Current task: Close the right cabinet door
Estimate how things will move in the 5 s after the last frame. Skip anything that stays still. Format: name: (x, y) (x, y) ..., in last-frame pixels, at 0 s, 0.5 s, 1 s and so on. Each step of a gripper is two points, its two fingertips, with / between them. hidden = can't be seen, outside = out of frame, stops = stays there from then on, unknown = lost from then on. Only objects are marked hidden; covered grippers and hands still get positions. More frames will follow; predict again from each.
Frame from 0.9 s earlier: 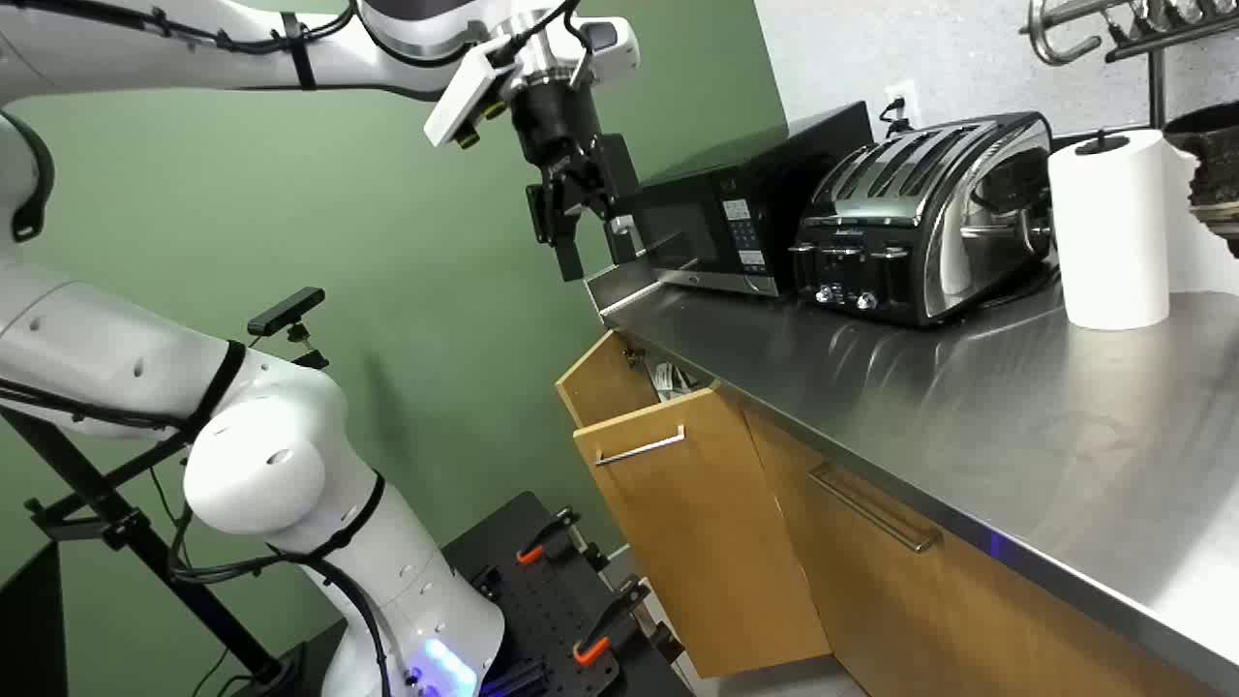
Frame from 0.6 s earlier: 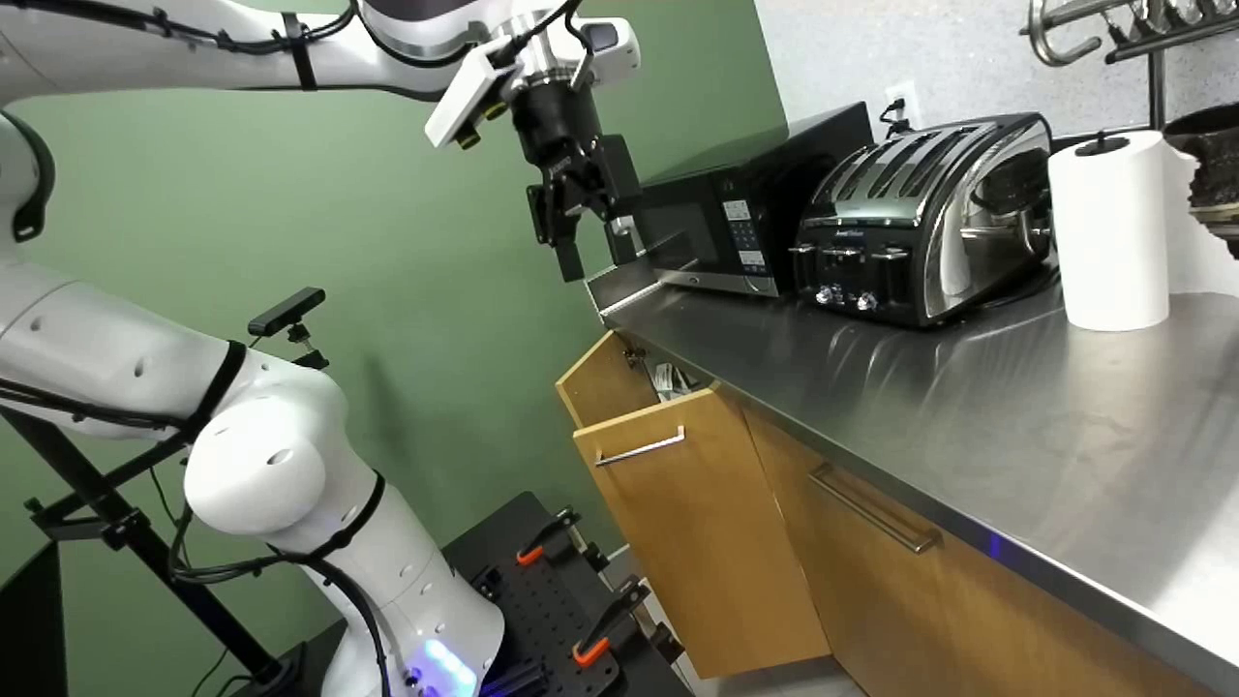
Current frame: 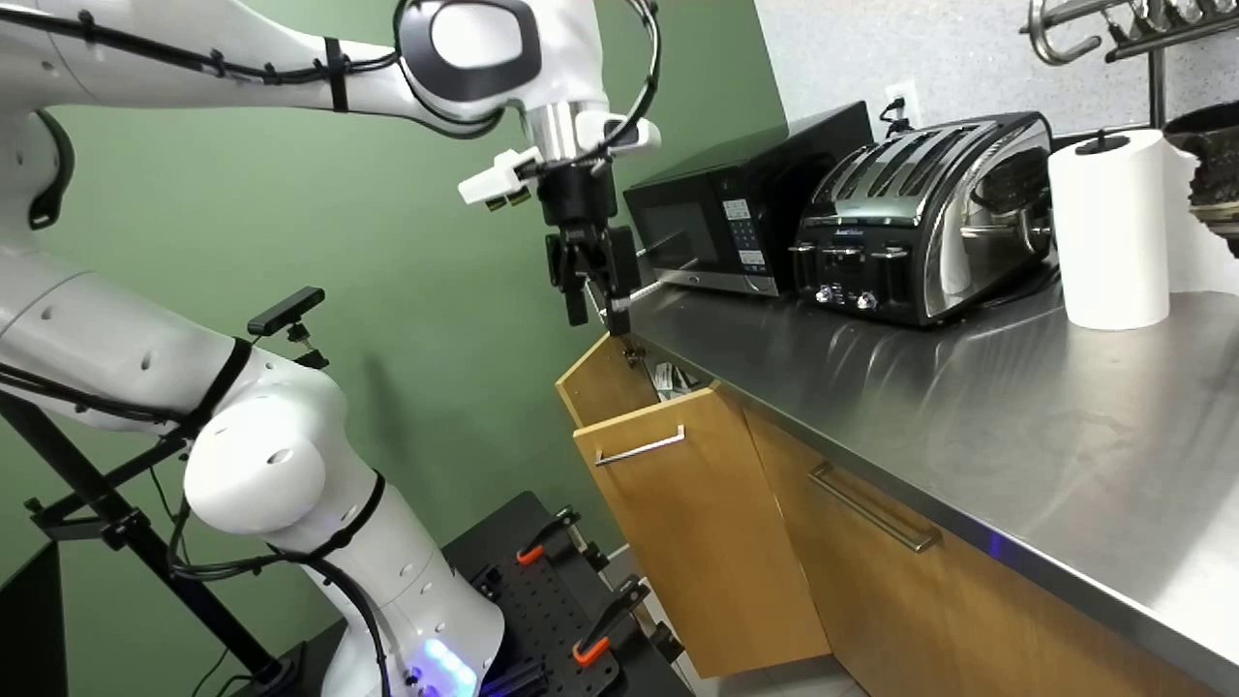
gripper: (622, 330)/(582, 322) (619, 394)/(586, 369) (620, 396)/(593, 363) (636, 400)/(630, 375) (633, 406)/(633, 406) (627, 419)/(627, 418) (627, 418)/(627, 417) (628, 434)/(628, 434) (622, 442)/(622, 442) (624, 431)/(624, 431) (633, 418)/(633, 418)

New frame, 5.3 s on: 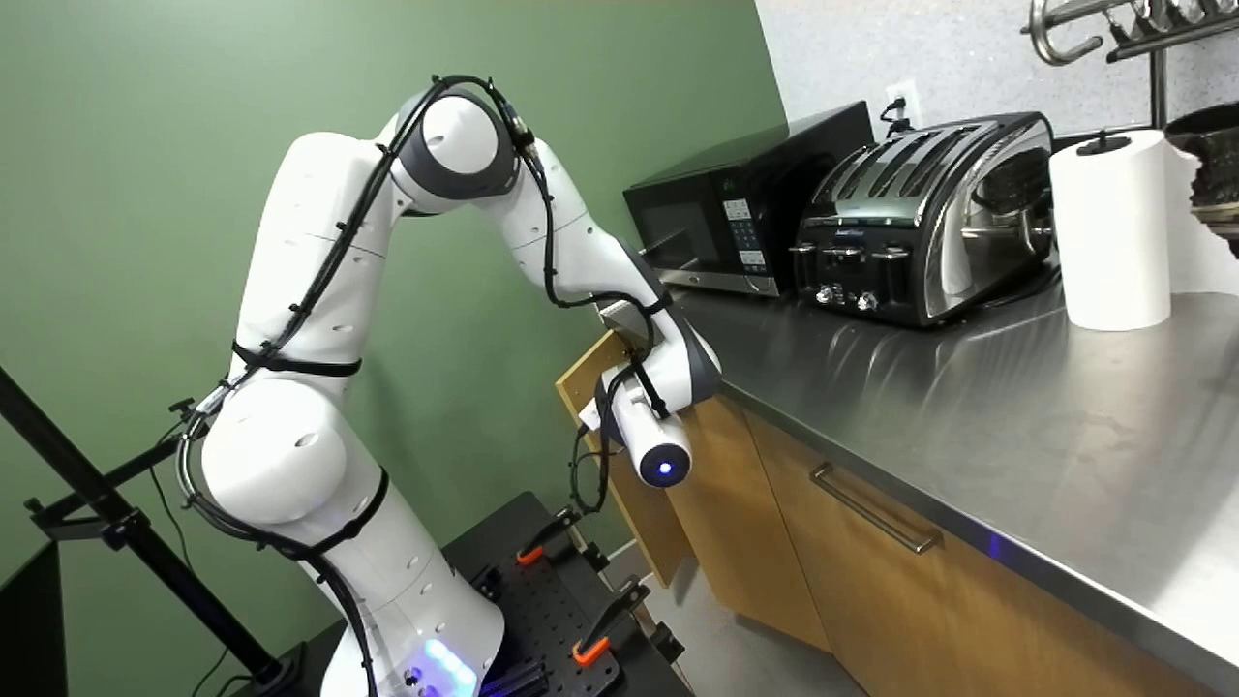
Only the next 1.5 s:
wooden cabinet door with metal handle: (720, 511) (734, 499) (745, 492) (745, 492)
gripper: (645, 396)/(645, 396) (653, 378)/(653, 378) (643, 370)/(643, 370) (602, 385)/(602, 385)

